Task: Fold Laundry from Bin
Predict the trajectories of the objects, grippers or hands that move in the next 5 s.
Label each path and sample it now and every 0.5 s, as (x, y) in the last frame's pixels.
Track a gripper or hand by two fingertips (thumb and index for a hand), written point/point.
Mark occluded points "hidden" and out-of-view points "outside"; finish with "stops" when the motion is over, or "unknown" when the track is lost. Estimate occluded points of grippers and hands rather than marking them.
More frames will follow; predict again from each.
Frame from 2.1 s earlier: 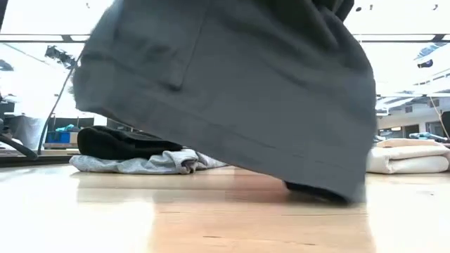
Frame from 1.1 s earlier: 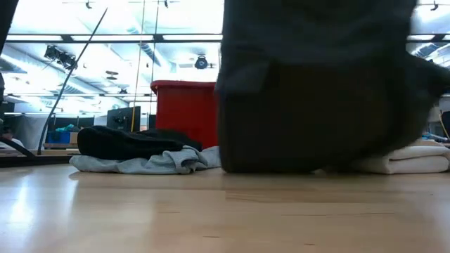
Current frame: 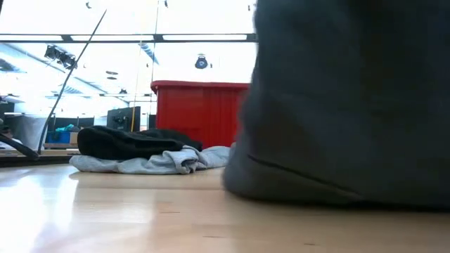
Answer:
dark gray shorts: (352, 105) (355, 116) (345, 134) (338, 141) (334, 144) (331, 146) (324, 149) stops
robot's left gripper: outside (292, 37)/(294, 34) (272, 87)/(274, 86) (271, 119)/(274, 119) (263, 118)/(268, 121) (295, 56)/(309, 48) (244, 134)/(253, 140) (288, 83)/(288, 90) (264, 89)/(243, 132) (251, 132)/(221, 178) (246, 147)/(245, 152)
robot's right gripper: outside (442, 69)/(431, 71) (438, 119)/(413, 118) (391, 69)/(374, 76) (366, 147)/(362, 145) (366, 152)/(364, 151) (368, 153)/(365, 151) (368, 153)/(365, 151) (367, 152)/(364, 151) (365, 153)/(363, 152) (375, 136)/(365, 138)

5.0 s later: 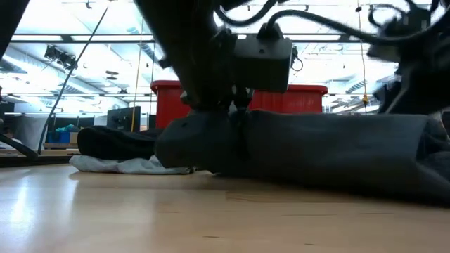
dark gray shorts: (325, 151) (311, 118) (298, 84) (241, 72) (225, 74) (219, 81) (188, 104) (160, 121) (155, 124) stops
robot's left gripper: (246, 147)/(245, 152) (235, 80)/(236, 83) (249, 55)/(251, 56) (229, 25)/(229, 27) (207, 39)/(208, 41) (207, 35)/(208, 37) (165, 66)/(166, 68) (129, 107)/(127, 113) (149, 50)/(152, 39) (179, 73)/(194, 78) (203, 55)/(217, 58)
robot's right gripper: (375, 136)/(365, 138) outside (418, 58)/(377, 78) (314, 101)/(308, 103) (302, 104)/(297, 106) (307, 102)/(301, 104) (311, 100)/(303, 103) (311, 100)/(302, 105) (319, 90)/(309, 96) (308, 70)/(301, 74) (280, 47)/(279, 51)

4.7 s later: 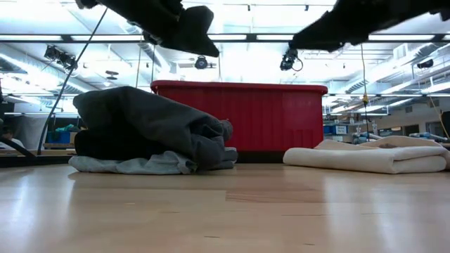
human hand on the right: outside outside outside outside outside outside outside outside (359, 30)/(373, 69) (397, 58)/(408, 104) (402, 74)/(371, 114)
robot's left gripper: (203, 52)/(218, 55) (204, 63)/(215, 67) (201, 82)/(206, 88) (201, 82)/(206, 88) (191, 87)/(196, 93) (191, 61)/(196, 63) (190, 79)/(196, 81) (193, 98)/(197, 101) (194, 102)/(199, 104) stops
robot's right gripper: (294, 43)/(290, 48) (267, 64)/(268, 64) (256, 54)/(260, 55) (242, 60)/(245, 61) (233, 84)/(236, 84) (253, 110)/(256, 110) (252, 121)/(252, 120) (244, 120)/(245, 119) (228, 116)/(231, 113) (231, 133)/(239, 129) (238, 138)/(240, 137)

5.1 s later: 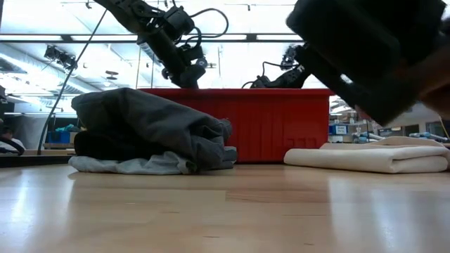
dark gray shorts: (153, 126) (153, 126) (153, 126) (153, 126) (153, 126) (153, 126) (154, 127) (154, 127) (149, 132) (144, 134) (143, 134)
blue plaid garment: hidden hidden hidden hidden (246, 37) (276, 76) (329, 127) (355, 149) (366, 158) stops
red plastic bin: (236, 124) (236, 118) stops
folded black garment: (132, 144) (132, 144) (132, 144) (132, 144) (132, 144) (132, 144) (132, 144) (132, 144) (123, 147) (115, 147) (114, 147)
folded light gray garment: (153, 162) (153, 162) (153, 162) (153, 162) (153, 162) (153, 162) (153, 162) (153, 162) (148, 164) (143, 164) (142, 164)
robot's left gripper: (196, 101)/(200, 103) (194, 93)/(198, 95) (193, 69)/(197, 72) (177, 32)/(181, 34) (161, 28)/(166, 27) (175, 40)/(177, 38) (179, 44)/(182, 40) (178, 77)/(179, 74) (151, 138)/(152, 143) (157, 110)/(157, 112) (172, 91)/(176, 96)
robot's right gripper: (239, 138)/(239, 137) (240, 102)/(240, 102) (246, 54)/(246, 54) (240, 22)/(240, 23) (237, 4)/(237, 4) (257, 30)/(256, 31) (325, 108)/(325, 110) outside (386, 64)/(376, 81) (306, 77)/(308, 77) (253, 94)/(257, 92)

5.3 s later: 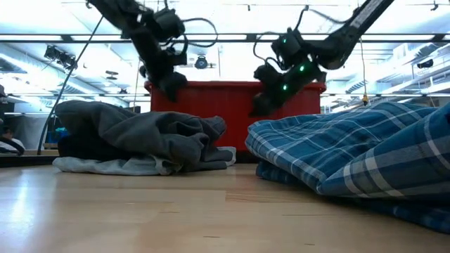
blue plaid garment: (366, 158) (366, 158) (366, 158) (366, 158) (366, 159) (363, 162) (357, 162) (358, 164) stops
robot's left gripper: (171, 98)/(175, 102) (178, 88)/(182, 90) (220, 55)/(221, 55) (239, 83)/(239, 77) (301, 118)/(308, 119) (255, 165)/(260, 169) (299, 111)/(307, 111) (277, 156)/(285, 159) (307, 94)/(312, 95) (328, 67)/(332, 64) (381, 92)/(378, 140)
robot's right gripper: (251, 114)/(256, 110) (261, 97)/(264, 97) (295, 45)/(294, 49) (349, 64)/(341, 70) (435, 143)/(415, 145) (385, 143)/(381, 139) (410, 96)/(393, 102) outside outside outside outside

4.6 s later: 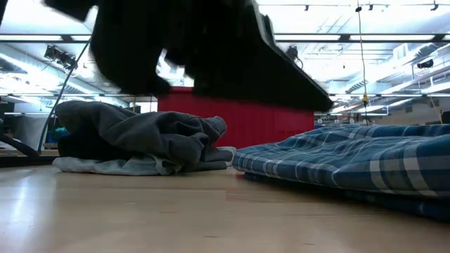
blue plaid garment: (359, 167) (359, 167) (359, 167) (366, 170) (367, 169) (366, 134) (362, 123) (357, 163) (354, 162) (353, 162) (359, 162)
robot's left gripper: (325, 88)/(330, 93) (394, 94)/(382, 152) (375, 137)/(348, 195) (394, 146)/(378, 205) (394, 185)/(388, 213) (376, 126)/(376, 126) (353, 101)/(353, 101) (320, 125)/(307, 141) (306, 129)/(303, 152) (320, 182)/(316, 198) (373, 161)/(377, 177)

